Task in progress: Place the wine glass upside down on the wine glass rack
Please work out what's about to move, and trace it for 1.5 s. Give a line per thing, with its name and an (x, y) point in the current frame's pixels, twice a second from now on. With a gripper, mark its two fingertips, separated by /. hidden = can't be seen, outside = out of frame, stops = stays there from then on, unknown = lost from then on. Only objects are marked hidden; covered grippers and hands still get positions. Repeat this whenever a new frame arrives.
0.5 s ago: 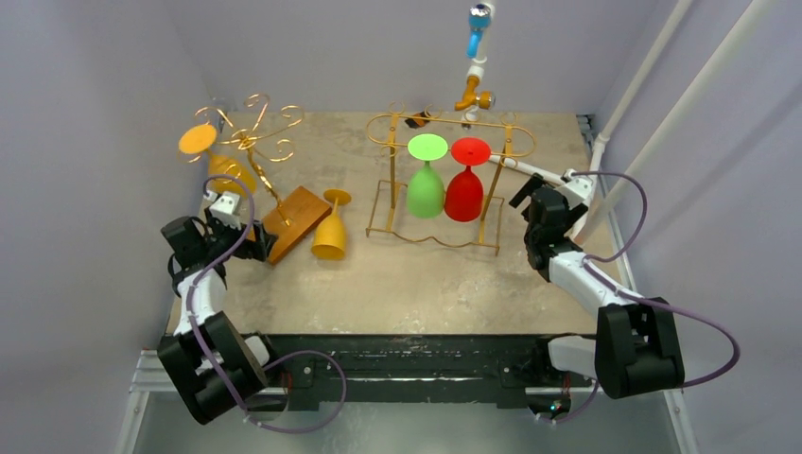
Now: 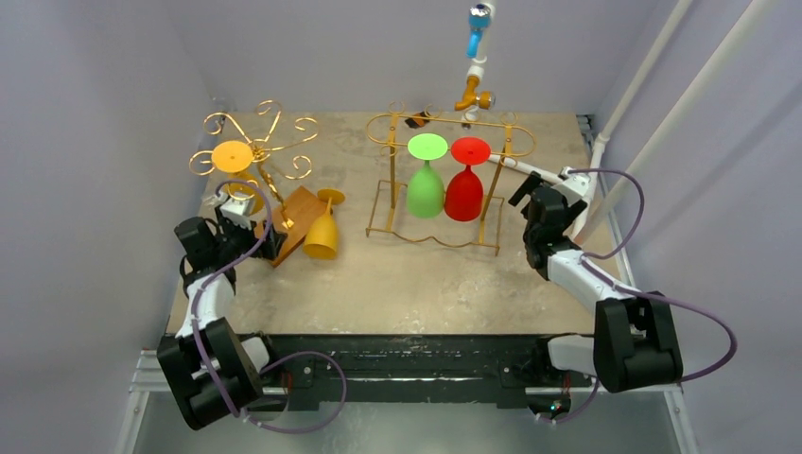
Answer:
robot's left gripper: (255, 223)/(286, 234) (265, 220)/(294, 229) (279, 212)/(310, 218) (278, 206)/(312, 210)

